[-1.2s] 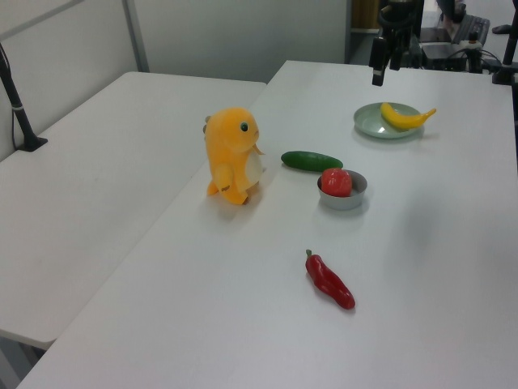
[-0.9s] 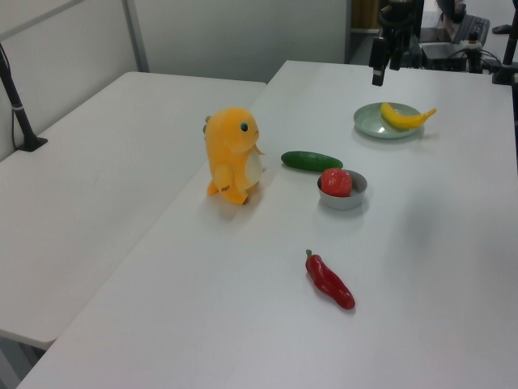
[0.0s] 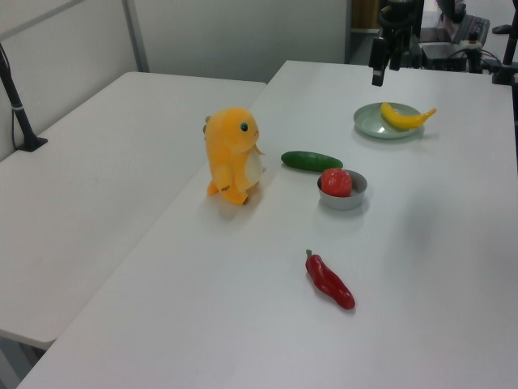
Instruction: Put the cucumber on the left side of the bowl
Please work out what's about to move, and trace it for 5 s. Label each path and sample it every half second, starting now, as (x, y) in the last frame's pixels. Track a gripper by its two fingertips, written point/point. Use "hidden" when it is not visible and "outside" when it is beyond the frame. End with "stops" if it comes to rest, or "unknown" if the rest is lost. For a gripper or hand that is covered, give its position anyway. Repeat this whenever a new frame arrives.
green cucumber: (312, 161) (312, 161) (312, 161) (312, 161) (312, 161) (312, 161) (312, 160) (310, 150) (313, 132) (325, 155) (334, 183)
gripper: (393, 70)/(377, 84) (382, 86)/(365, 99) (360, 81)/(348, 96) (342, 106)/(332, 122) (328, 124)/(320, 142) (321, 142)/(314, 162) (315, 155)/(312, 169) (314, 154)/(310, 165) (317, 124)/(311, 135) (330, 150)/(322, 161) (336, 186)/(330, 198)

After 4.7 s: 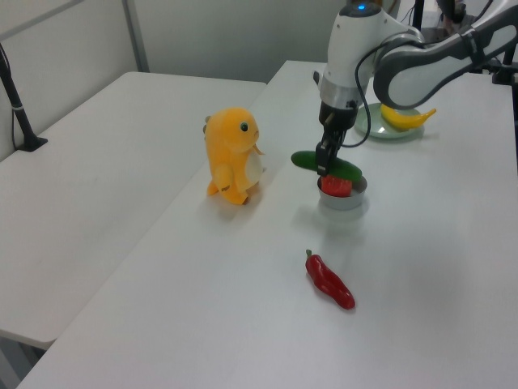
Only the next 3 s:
green cucumber: (326, 165) (337, 192) (342, 217) stops
gripper: (330, 162)/(322, 173) (339, 190)/(333, 202) (343, 190)/(334, 207) (346, 172)/(333, 194) (374, 94)/(361, 114) (386, 63)/(373, 77) (386, 63)/(376, 77)

